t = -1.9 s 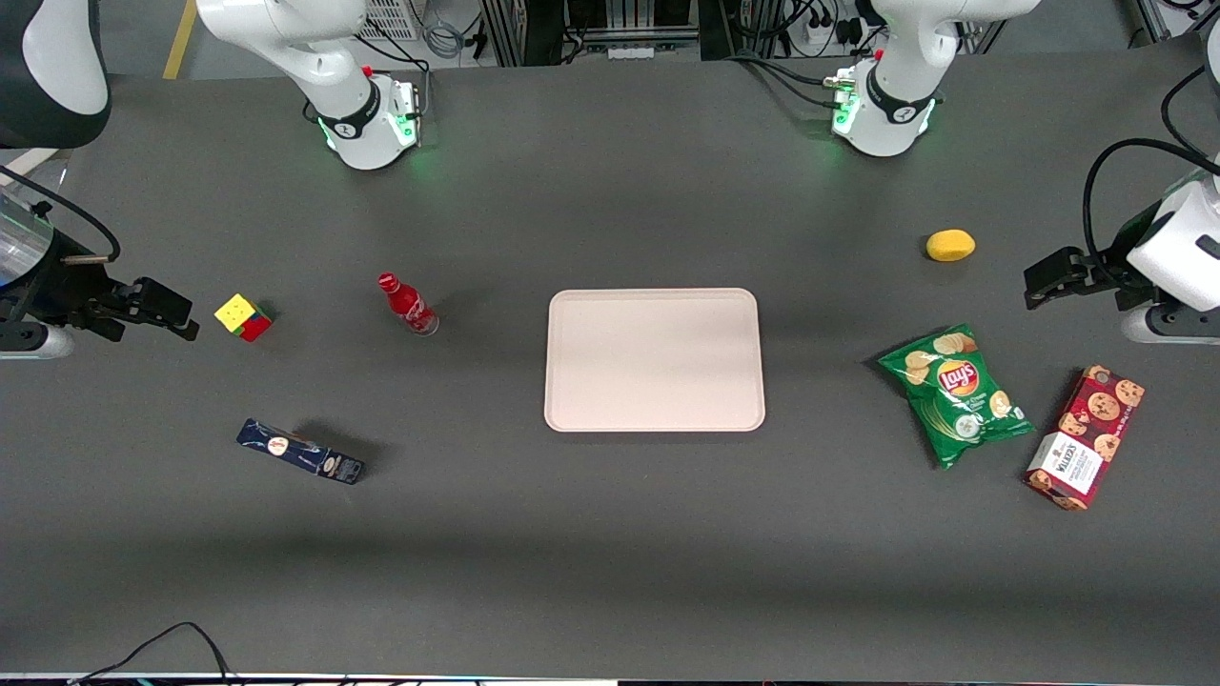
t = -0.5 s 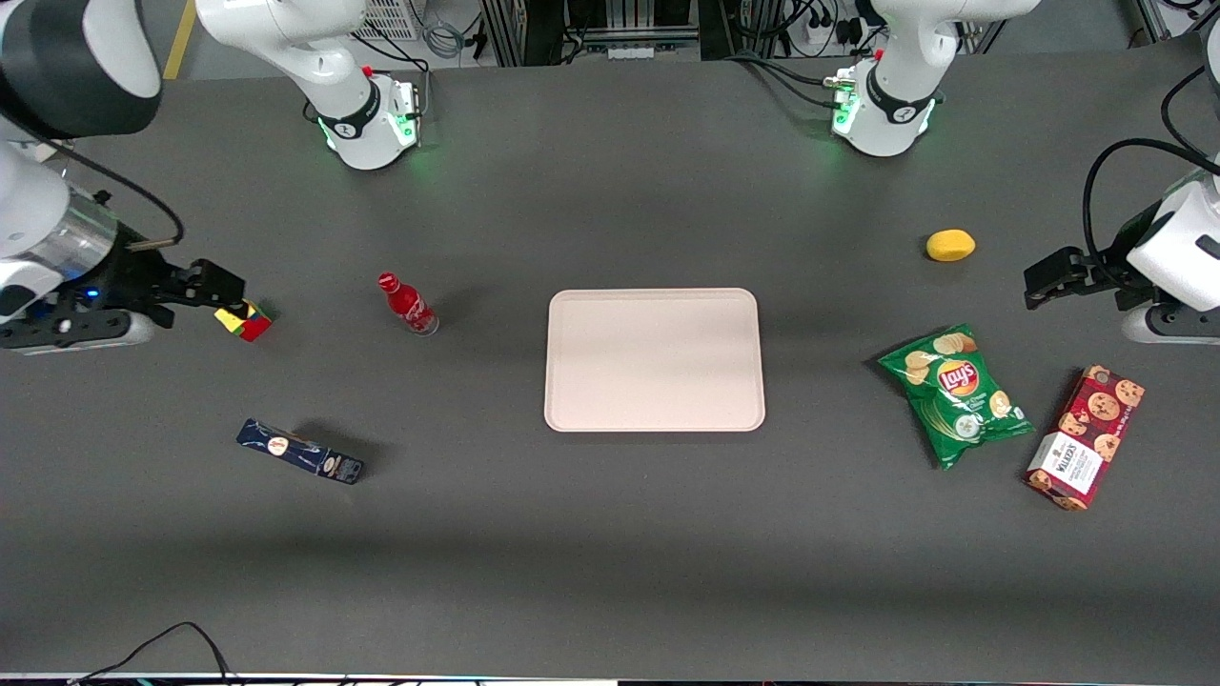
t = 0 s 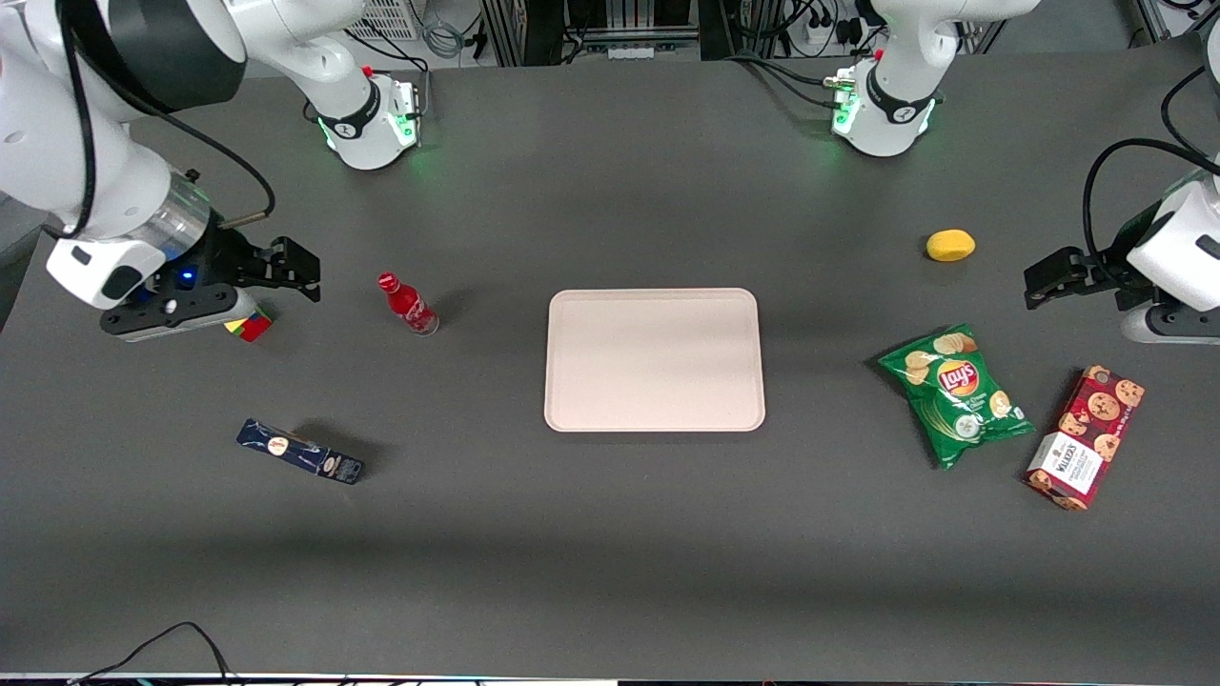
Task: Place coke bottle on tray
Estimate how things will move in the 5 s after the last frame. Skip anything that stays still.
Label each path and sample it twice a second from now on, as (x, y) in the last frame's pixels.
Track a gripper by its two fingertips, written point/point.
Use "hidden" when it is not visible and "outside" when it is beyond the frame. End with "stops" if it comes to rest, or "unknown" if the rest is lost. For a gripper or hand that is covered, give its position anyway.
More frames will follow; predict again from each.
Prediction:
red coke bottle: (410, 305) (410, 305) (410, 305) (410, 305) (410, 305) (410, 305) (410, 305) (410, 305) (410, 305) (404, 301) (379, 282)
gripper: (247, 312)/(317, 296) (268, 296)/(336, 281) (327, 312)/(389, 299) (355, 323)/(411, 310) (370, 317)/(423, 305) (373, 308)/(424, 297) (374, 301)/(424, 290) (377, 300)/(422, 290) (390, 299)/(413, 294) (390, 299)/(413, 293) (345, 270)/(374, 264)

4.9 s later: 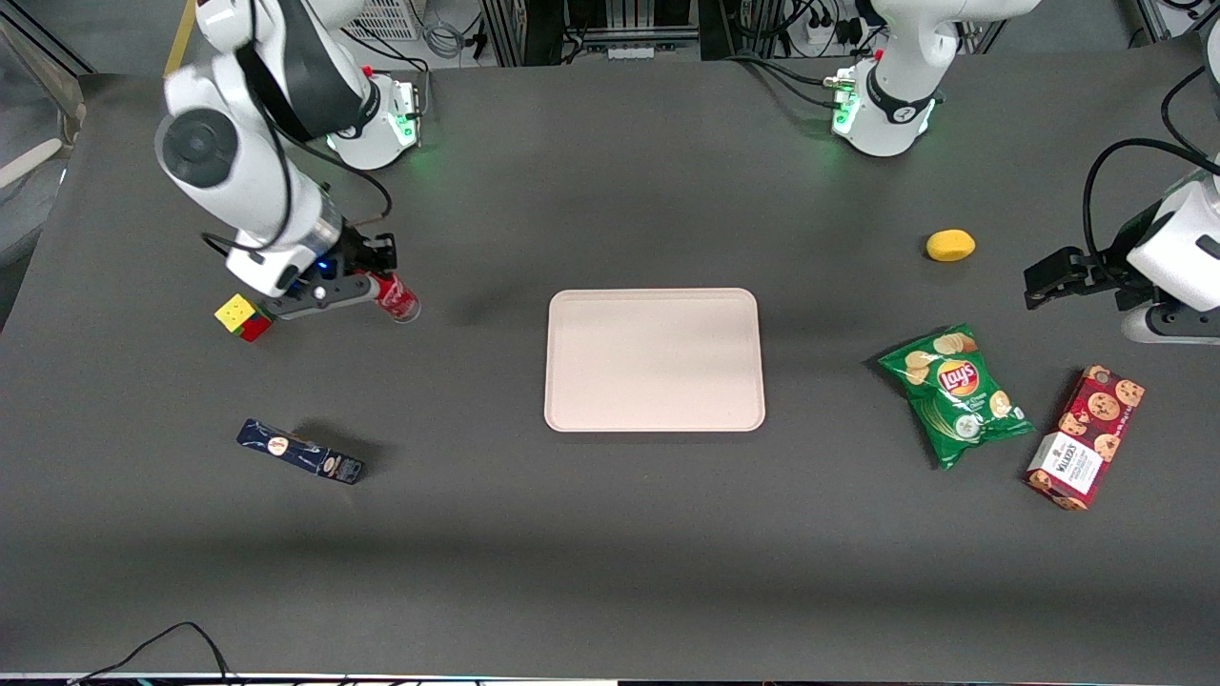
red coke bottle: (389, 292) (352, 247) (465, 240) (572, 235) (581, 291) (590, 347) stops
gripper: (358, 280)/(385, 274) (310, 233)/(341, 224) (426, 209)/(459, 204) (556, 218)/(586, 215) (581, 309)/(607, 308) (578, 332)/(604, 331) (580, 340)/(605, 339) (576, 342)/(604, 341) (562, 341)/(617, 339) (555, 340)/(615, 334) (345, 299)/(421, 289)

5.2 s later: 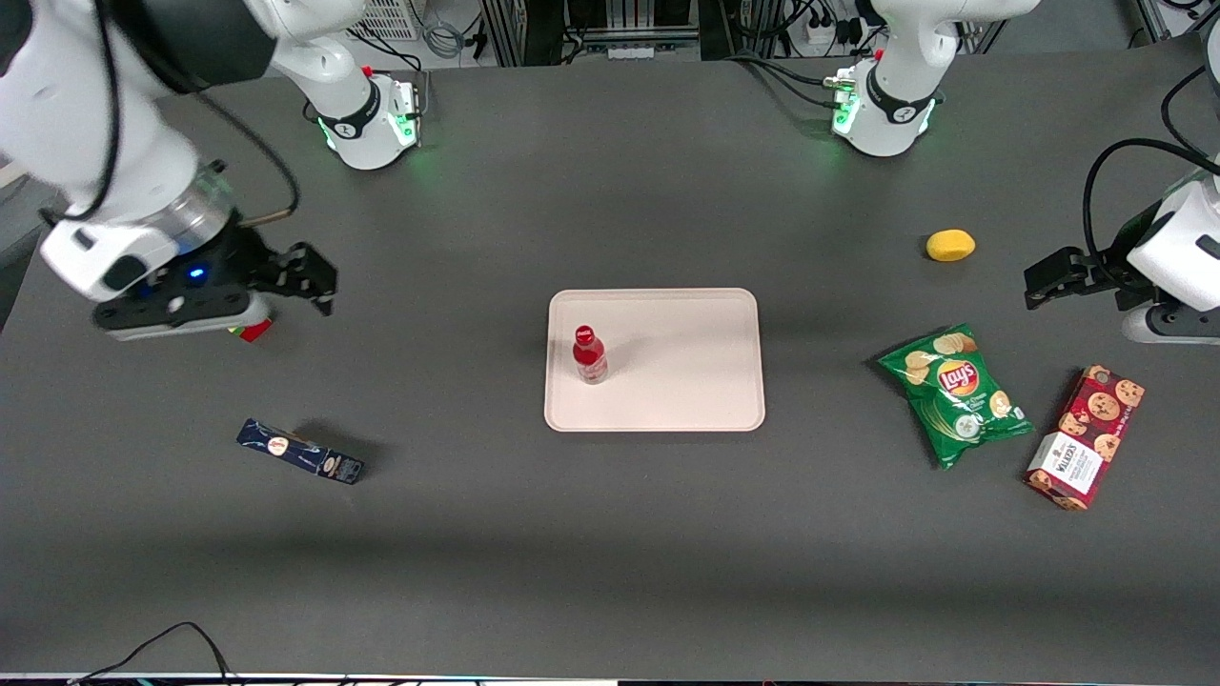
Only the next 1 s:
gripper: (250, 320)/(329, 309) (192, 338)/(266, 337) (138, 317)/(207, 321)

